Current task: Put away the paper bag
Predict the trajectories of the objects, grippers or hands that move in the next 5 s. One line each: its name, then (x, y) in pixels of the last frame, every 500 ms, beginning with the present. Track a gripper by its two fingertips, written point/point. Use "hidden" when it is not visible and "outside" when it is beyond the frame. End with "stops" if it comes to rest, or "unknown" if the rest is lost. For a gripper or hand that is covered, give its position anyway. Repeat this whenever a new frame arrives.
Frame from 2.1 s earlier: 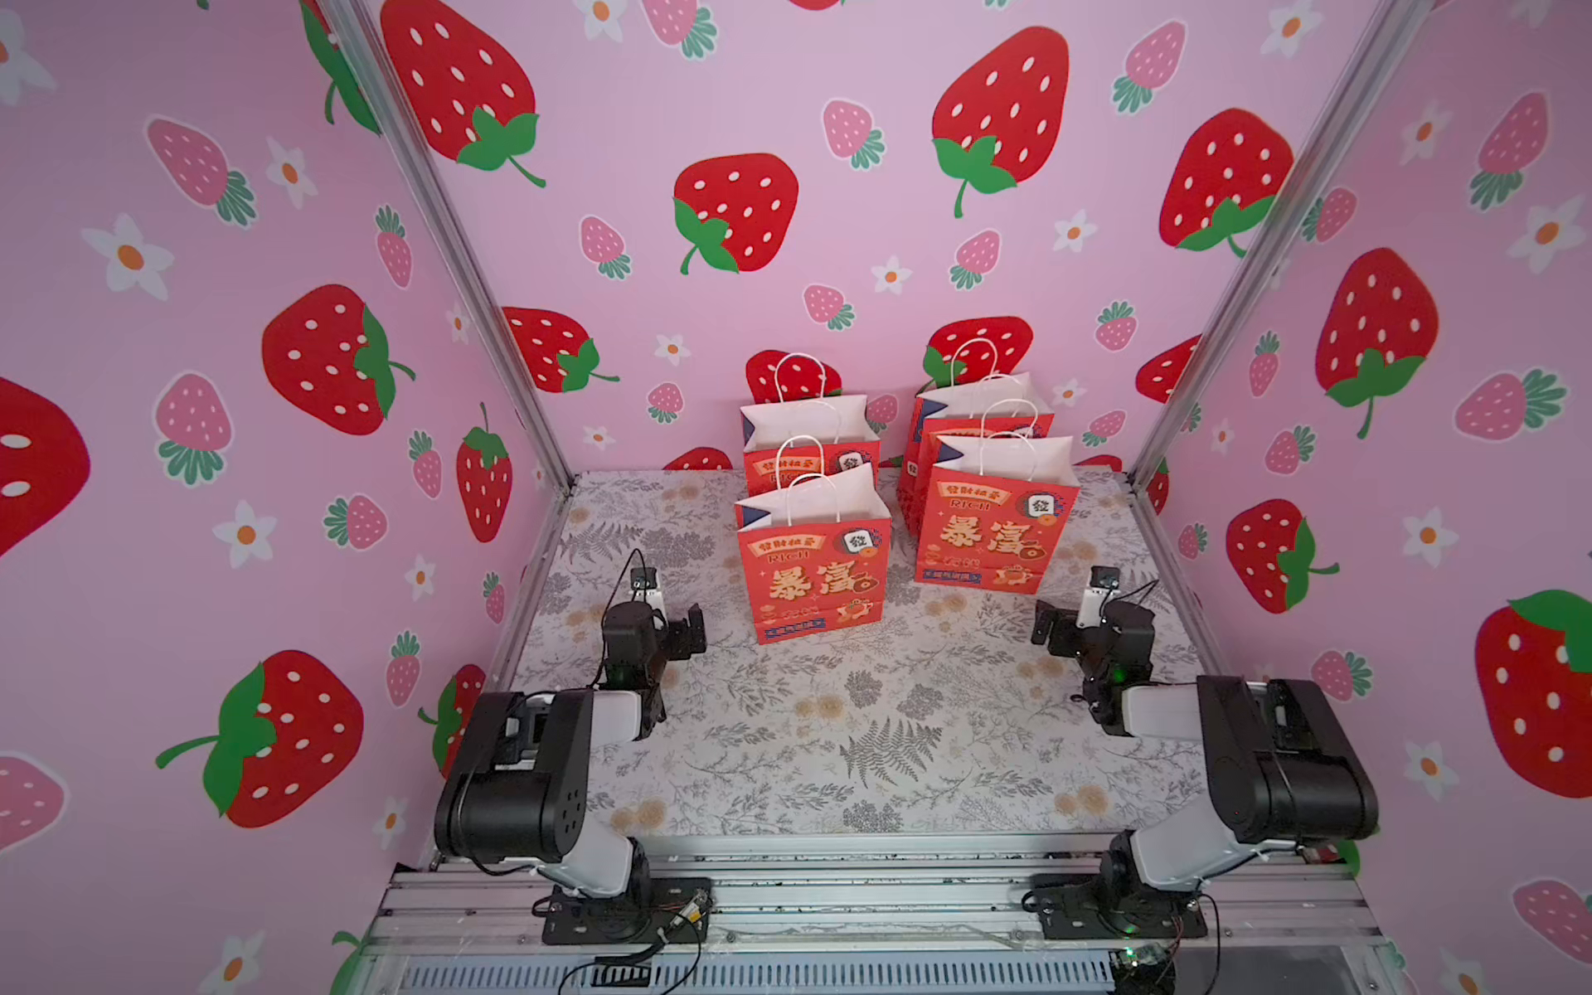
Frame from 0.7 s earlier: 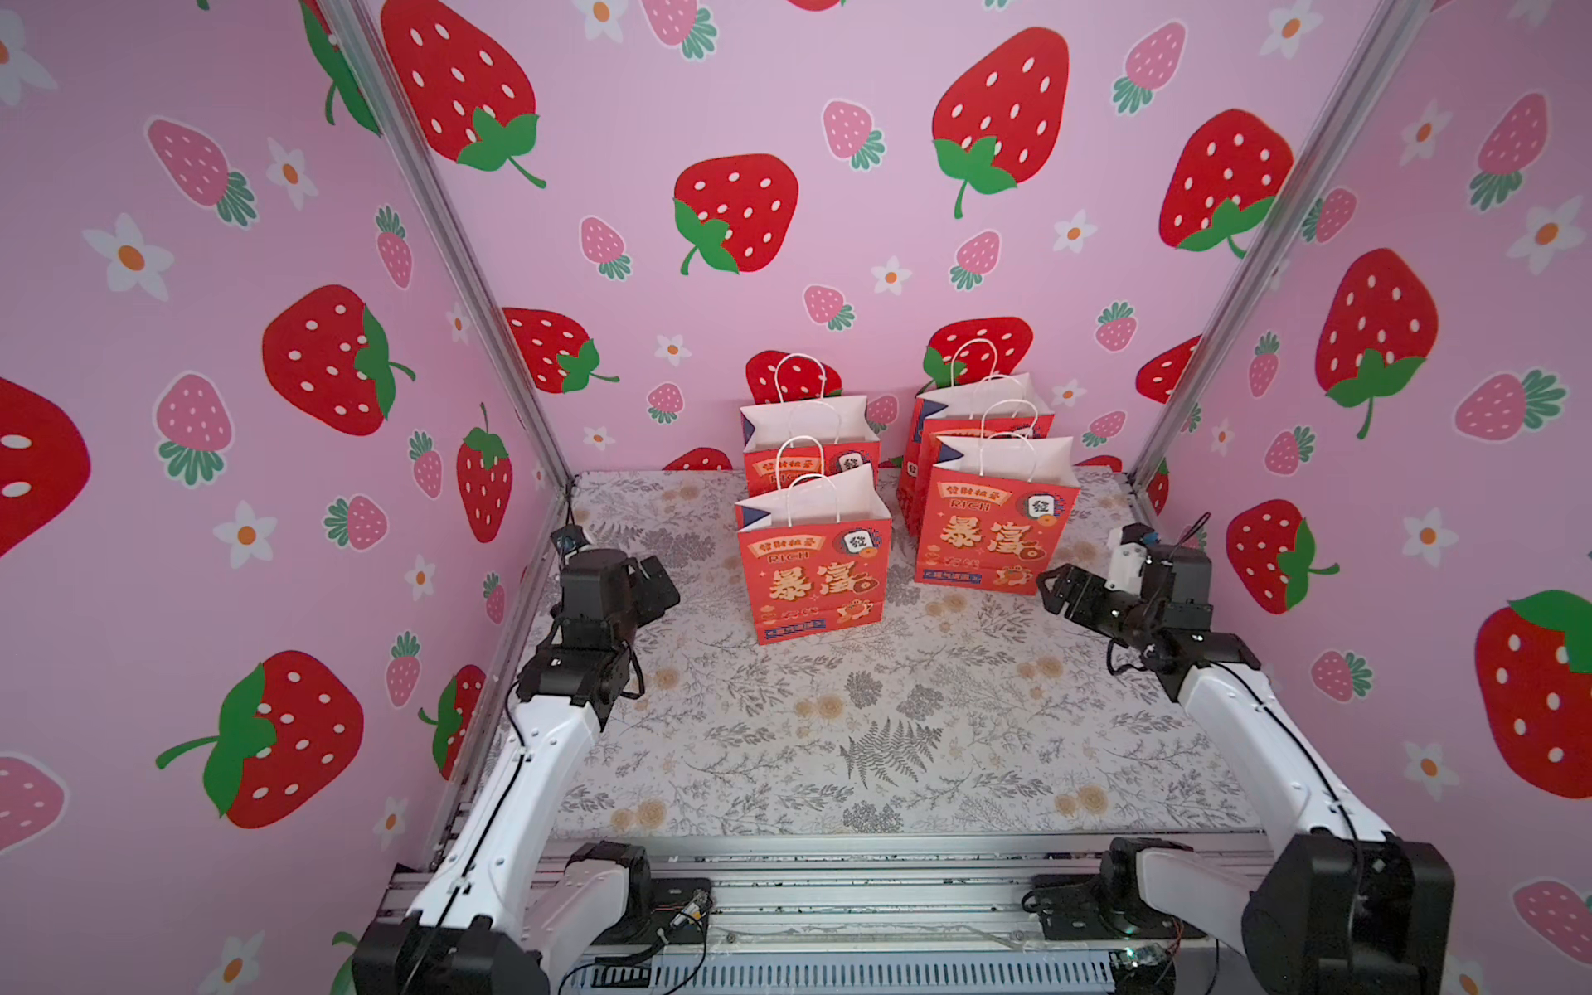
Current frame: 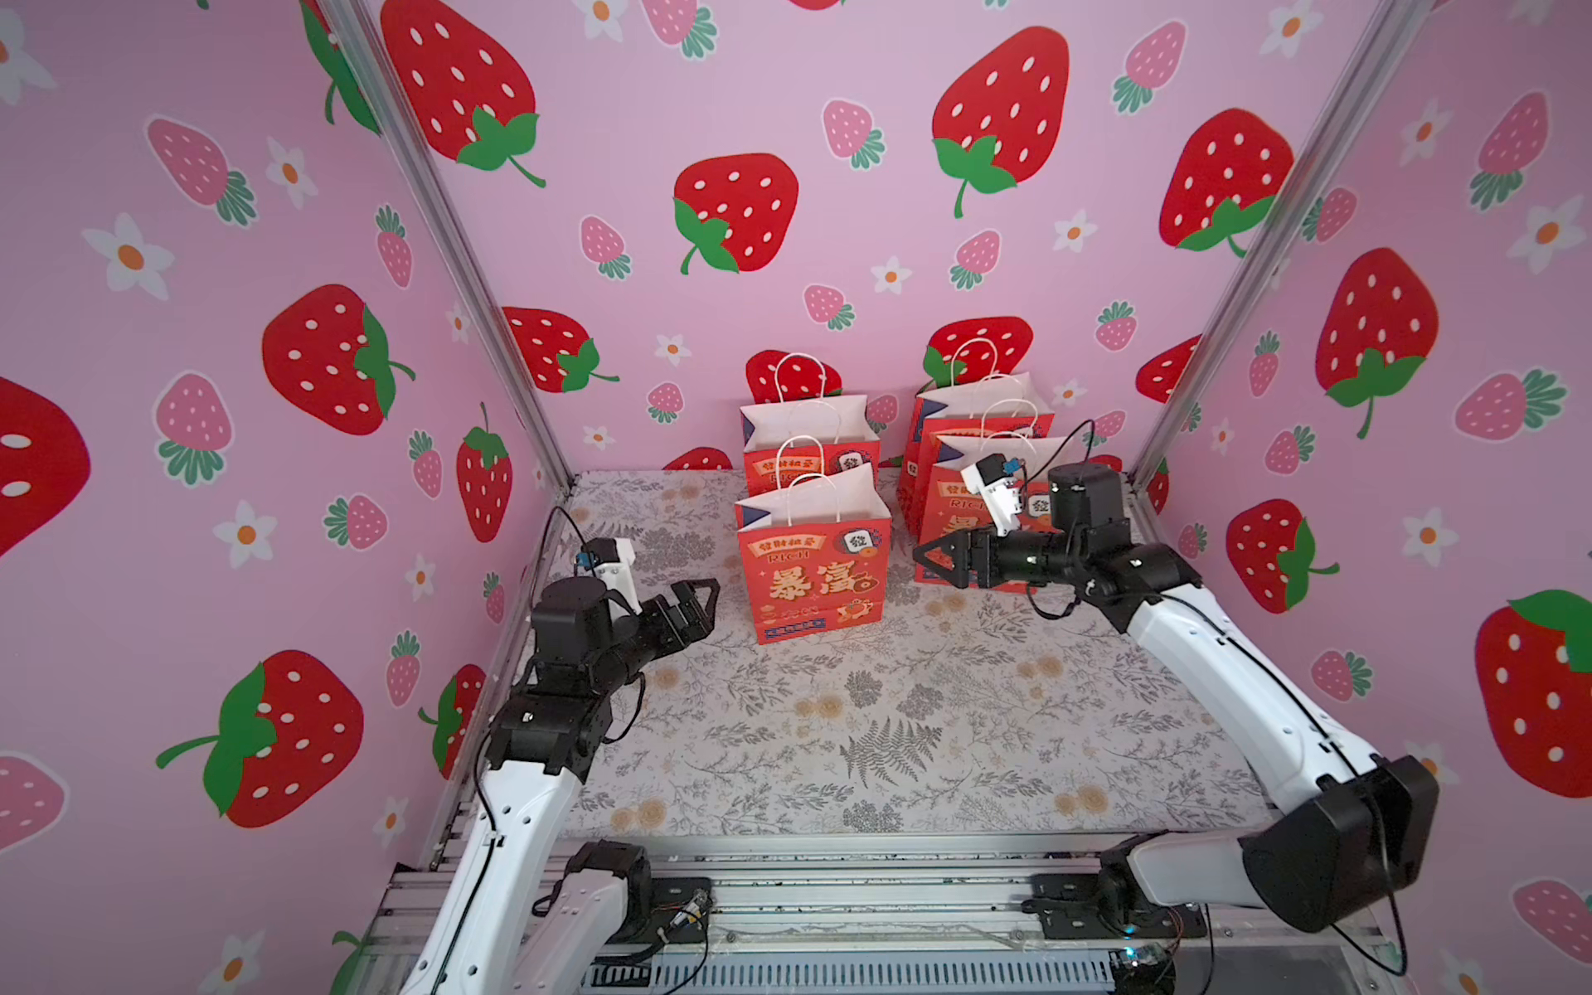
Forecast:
red paper bag with white handles: (813, 552) (813, 552) (811, 552) (806, 555) (806, 555) (803, 553) (807, 560) (842, 595) (881, 636) (845, 631) (863, 620)
left gripper: (716, 582)/(711, 622) (749, 570)/(739, 599) (776, 557)/(764, 585) (795, 561)/(780, 586) (805, 562)/(789, 586) (803, 568)/(787, 591) (778, 568)/(763, 594) (767, 566)/(750, 590) (788, 572)/(769, 588) (806, 559)/(789, 571) (808, 556)/(794, 566)
right gripper: (913, 552)/(930, 575) (878, 520)/(893, 540) (848, 525)/(863, 540) (845, 542)/(860, 556) (847, 549)/(861, 561) (850, 529)/(861, 540) (864, 530)/(873, 536) (888, 556)/(895, 560) (914, 588)/(922, 591) (922, 565)/(929, 570) (929, 542)/(937, 547)

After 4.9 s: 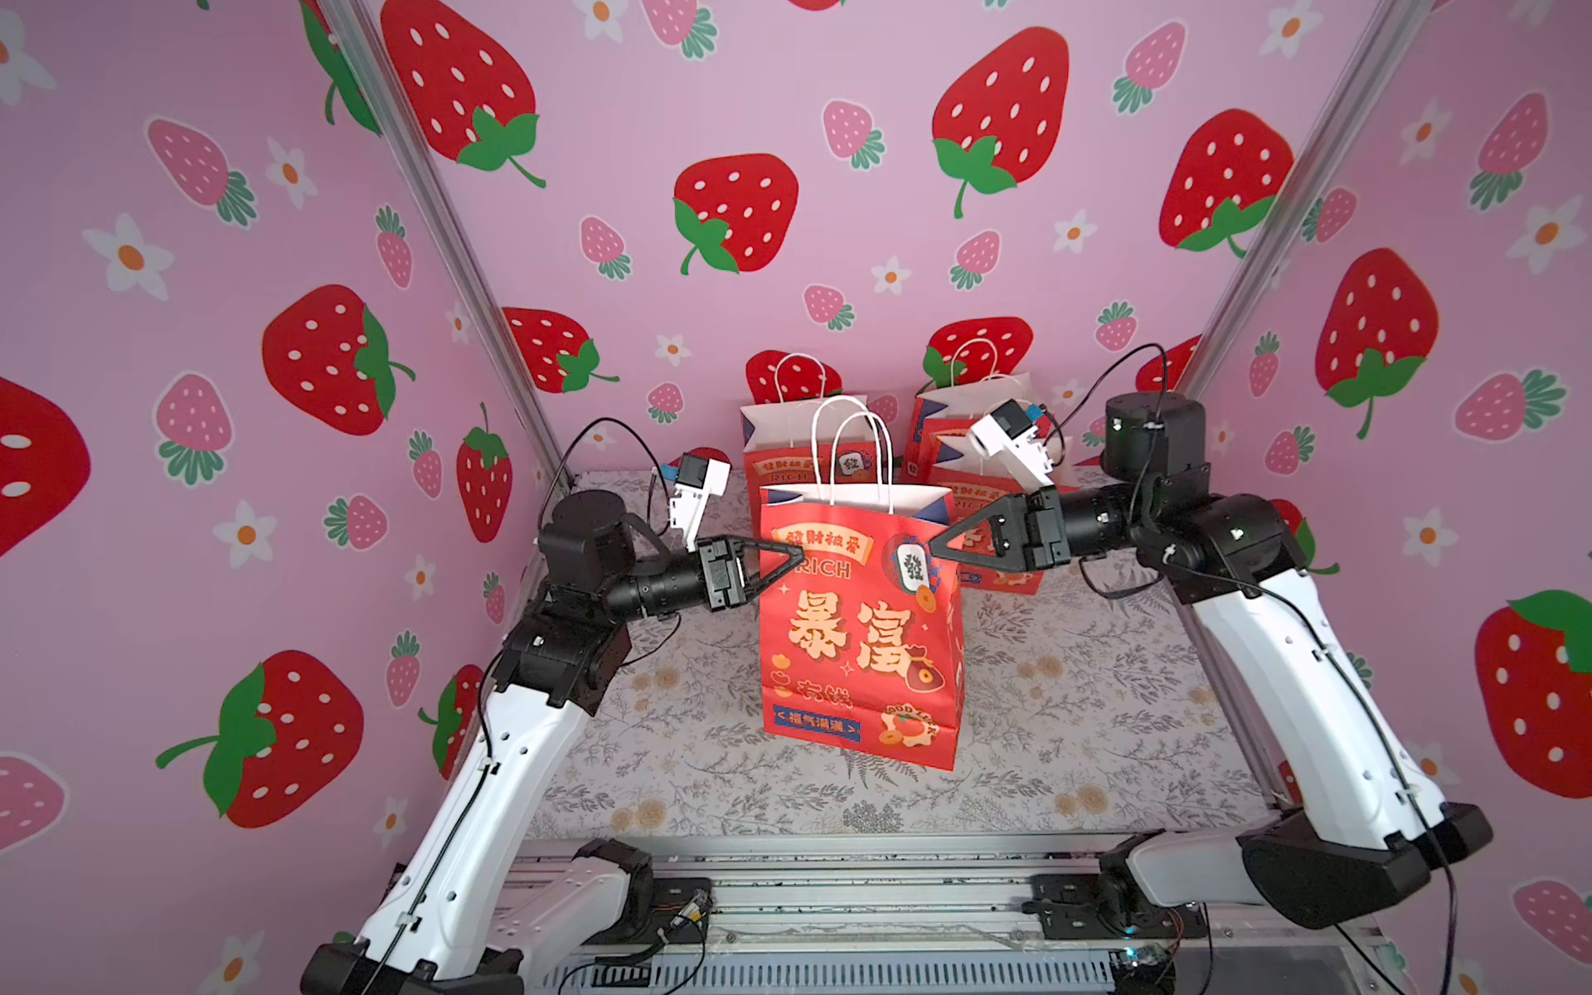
red paper bag with white handles: (861, 619) (873, 624) (886, 590) (886, 597) (888, 577) (883, 542) (878, 507) (878, 507) (888, 540) (880, 562) (878, 560)
left gripper: (806, 555)/(791, 565) (818, 562)/(806, 570) (828, 562)/(818, 567) (833, 560)/(826, 565) (833, 542)/(826, 547) (822, 511)/(816, 517) (811, 480)/(806, 488) (816, 475)/(808, 483) (828, 495)/(821, 502) (826, 515)/(818, 522) (823, 515)/(816, 522)
right gripper: (928, 545)/(935, 550) (935, 532)/(943, 537) (968, 507)/(975, 512) (978, 495)/(985, 502) (1015, 502)/(1022, 512) (1011, 534)/(1019, 544) (1007, 565)/(1015, 575) (985, 567)/(995, 585) (988, 530)/(995, 550) (982, 505)/(987, 517) (940, 483)/(948, 495)

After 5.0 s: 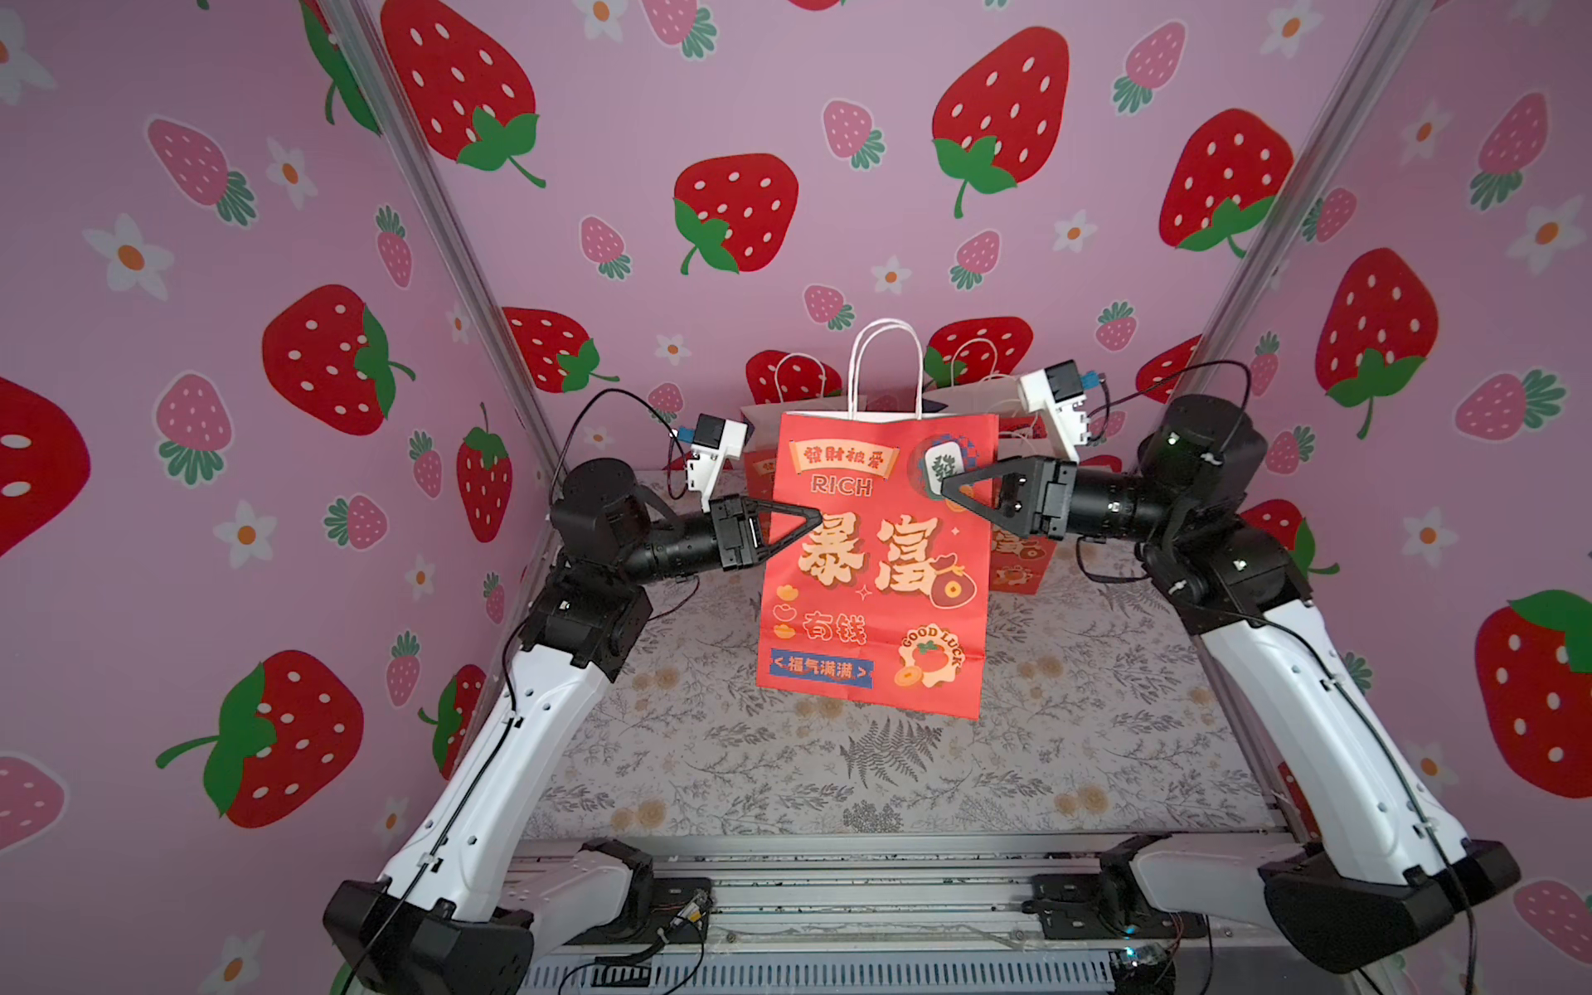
red paper bag with white handles: (878, 560) (876, 557) (883, 555) (933, 525) (948, 512) (939, 512) (934, 514) (940, 524) (945, 533) (939, 538) (926, 540)
left gripper: (823, 515)/(816, 522) (821, 515)/(813, 522) (821, 522)/(811, 530) (815, 561)/(802, 571) (820, 576)/(805, 589) (830, 575)/(815, 592) (838, 568)/(823, 588) (837, 537)/(822, 553) (836, 505)/(821, 519) (845, 493)/(832, 503) (860, 493)/(852, 501)
right gripper: (940, 483)/(948, 495) (928, 483)/(933, 490) (928, 480)/(935, 488) (972, 445)/(978, 450) (985, 427)/(990, 433) (977, 422)/(982, 429) (971, 421)/(976, 428) (975, 435)/(980, 441) (979, 449)/(984, 455) (971, 455)/(977, 461) (956, 455)/(963, 462)

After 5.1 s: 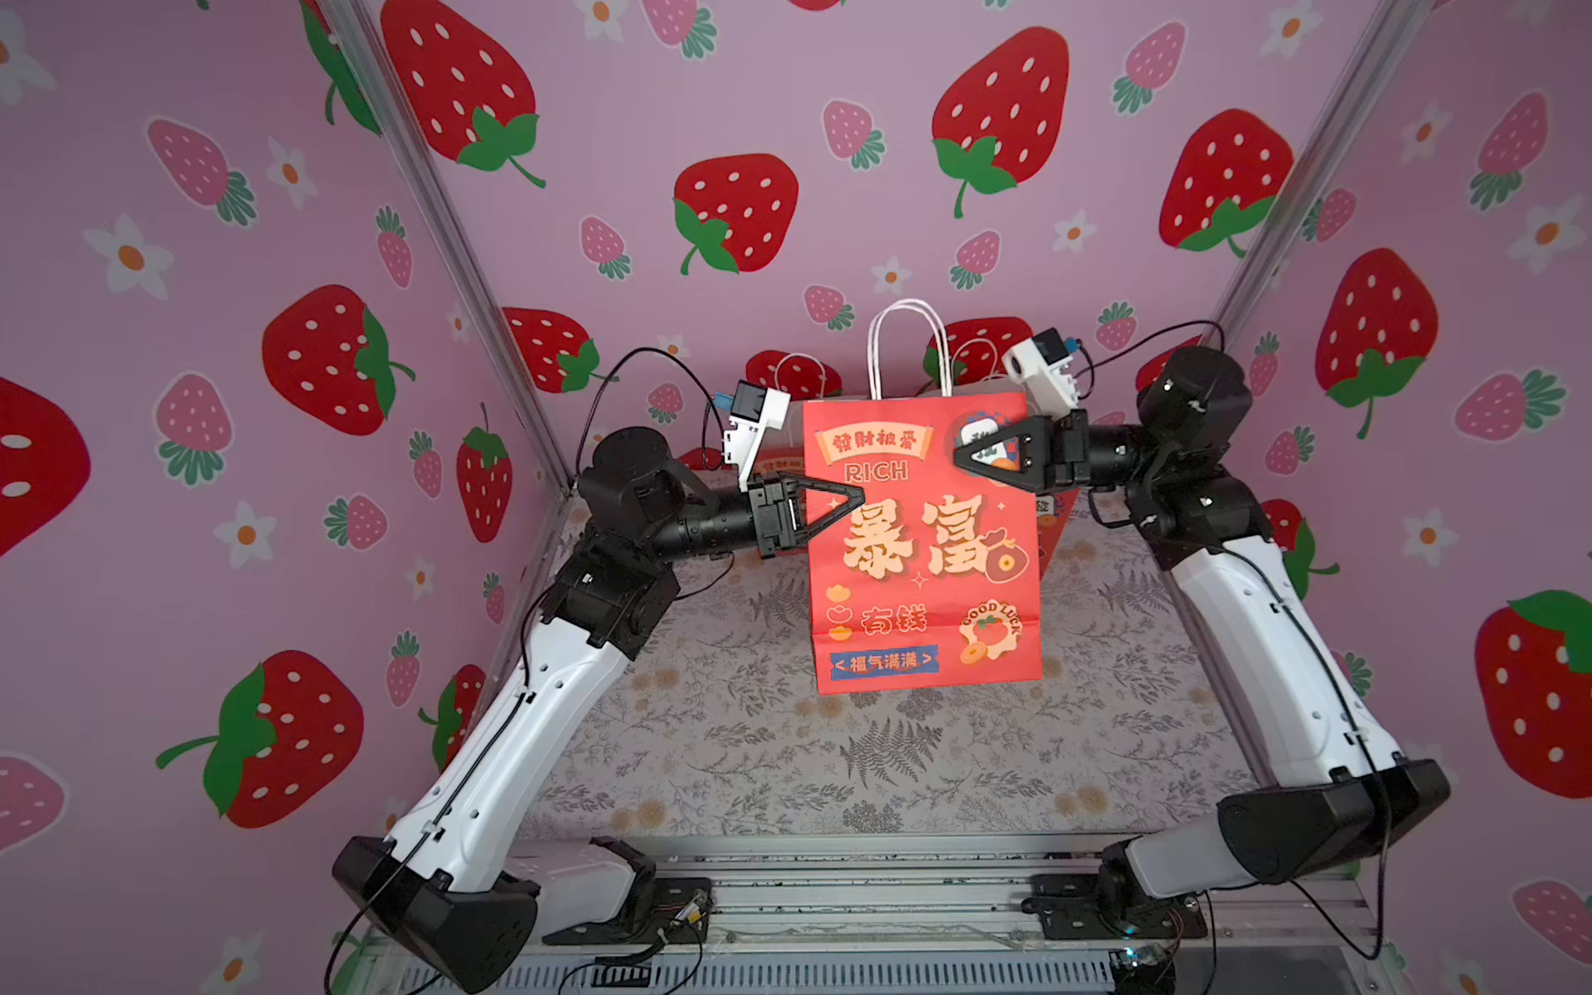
left gripper: (863, 493)/(856, 500) (861, 490)/(853, 498) (861, 490)/(853, 498) (863, 517)/(853, 524) (872, 546)/(863, 552) (875, 553)/(868, 558) (872, 551)/(864, 556) (865, 535)/(858, 542) (864, 536)/(856, 544) (863, 537)/(854, 545) (861, 556)/(846, 566)
right gripper: (953, 455)/(960, 463) (978, 485)/(980, 495) (965, 498)/(973, 505) (967, 497)/(974, 502) (973, 492)/(980, 499) (976, 509)/(982, 517) (985, 546)/(992, 556) (1001, 548)/(1006, 560) (983, 541)/(989, 551) (964, 534)/(971, 542) (980, 527)/(986, 533)

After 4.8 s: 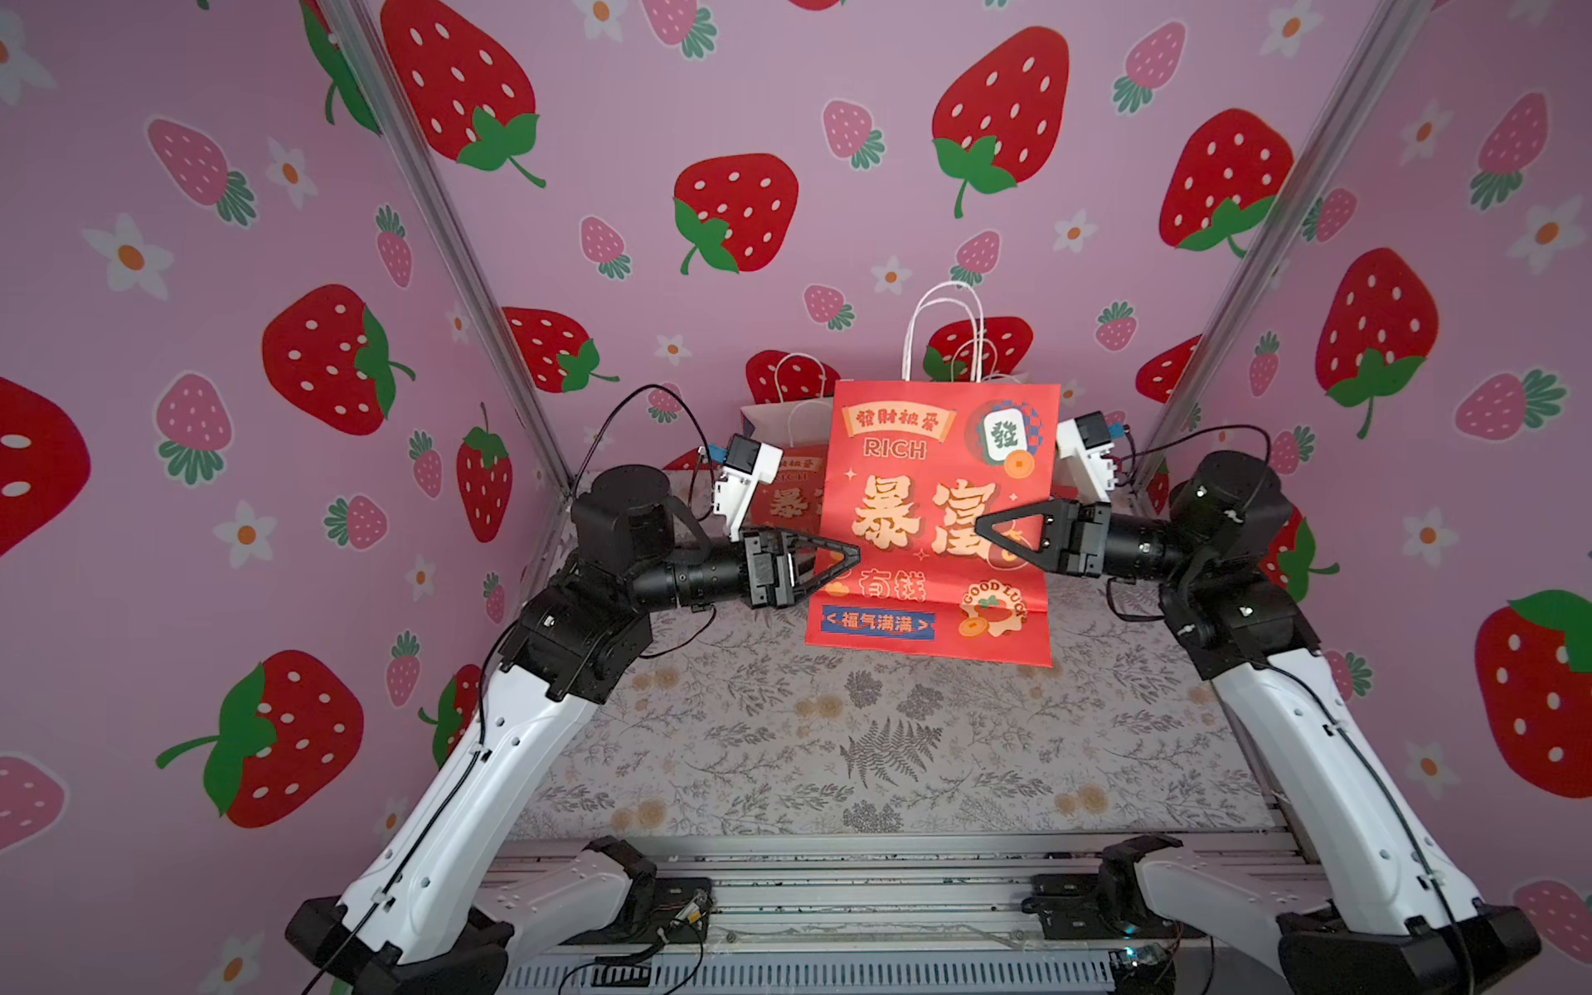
red paper bag with white handles: (938, 517) (948, 525) (948, 515) (945, 512) (943, 511) (948, 507) (956, 496) (918, 494) (896, 500) stops
left gripper: (861, 555)/(846, 565) (861, 557)/(846, 567) (881, 557)/(868, 565) (876, 559)/(867, 566) (873, 561)/(866, 567) (857, 551)/(844, 562) (823, 556)/(807, 569) (839, 554)/(822, 567) (852, 545)/(836, 556) stops
right gripper: (975, 525)/(980, 530) (985, 530)/(992, 537) (988, 520)/(995, 525) (989, 526)/(997, 532) (989, 541)/(995, 548) (988, 546)/(994, 552) (988, 523)/(995, 530) (953, 515)/(960, 522) (935, 519)/(942, 524) stops

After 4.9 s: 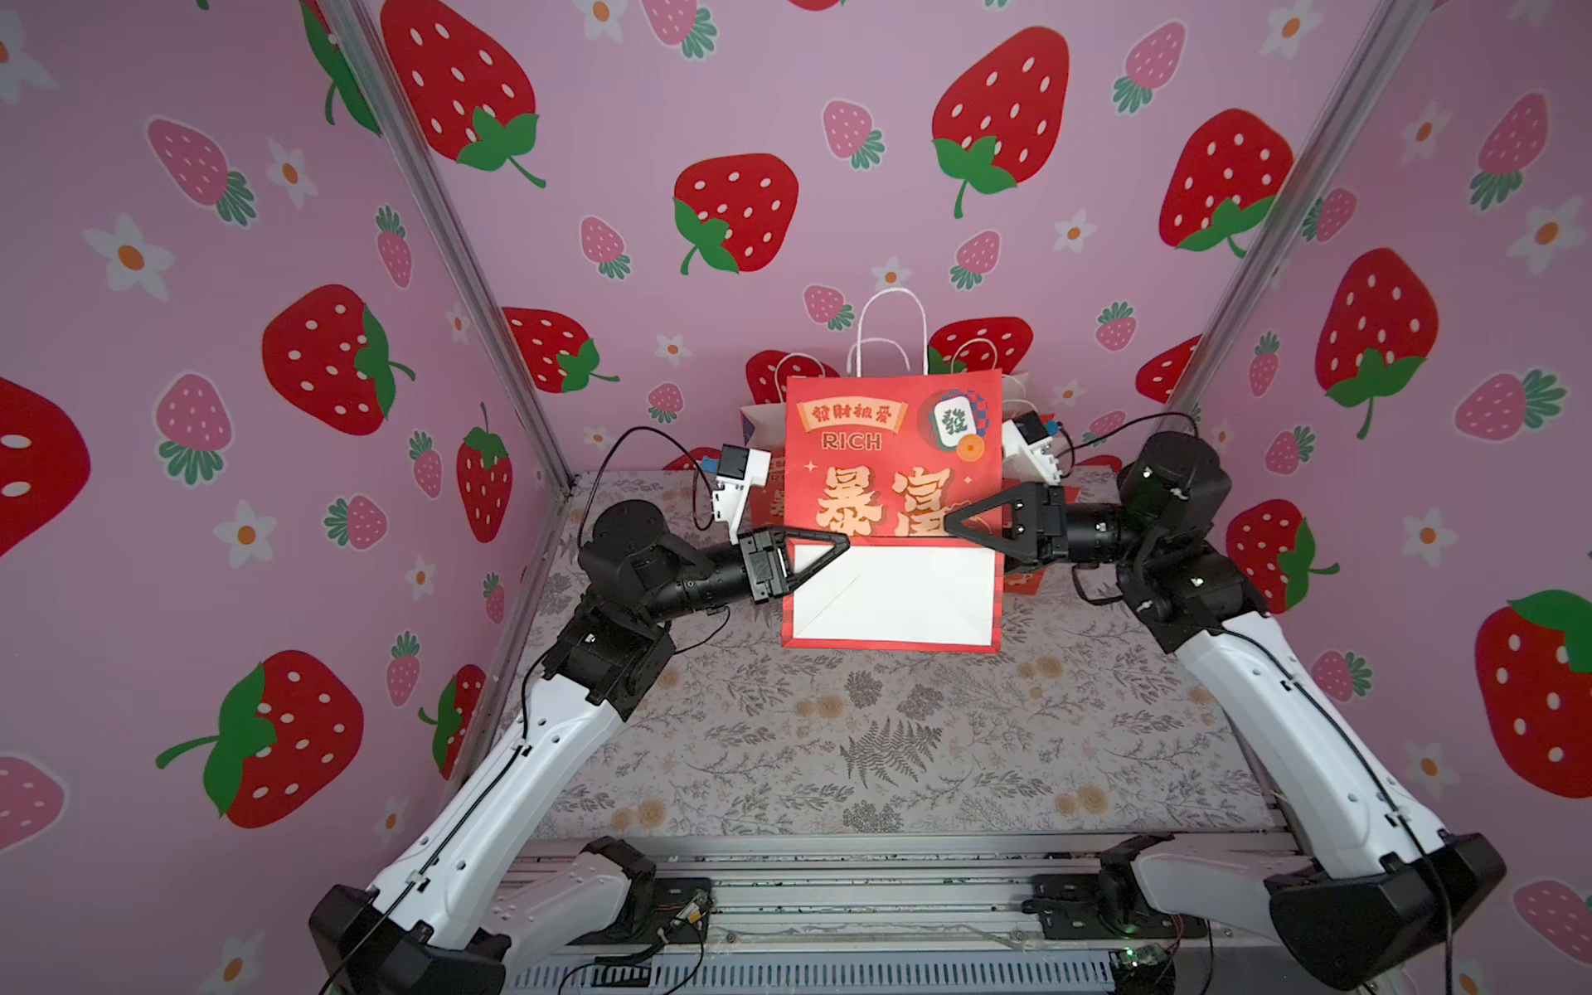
red paper bag with white handles: (893, 507) (893, 502) (893, 506) (891, 523) (889, 534) (887, 540) (887, 541) (884, 552) (875, 575) (877, 602) (886, 635)
left gripper: (848, 540)/(841, 545) (848, 537)/(841, 545) (852, 530)/(841, 539) (849, 508)/(837, 518) (843, 504)/(834, 512) (841, 511)/(832, 520) (841, 545)/(829, 553) (838, 577)/(828, 583) (831, 597)/(824, 601) (821, 616)/(807, 627) (784, 636)/(765, 671)
right gripper: (943, 520)/(950, 530) (938, 547)/(945, 555) (932, 549)/(940, 557) (930, 569)/(938, 574) (932, 576)/(939, 581) (933, 571)/(940, 576) (931, 566)/(939, 571) (926, 574)/(933, 579) (921, 592)/(929, 597) (919, 614)/(926, 619) (918, 641)/(925, 648)

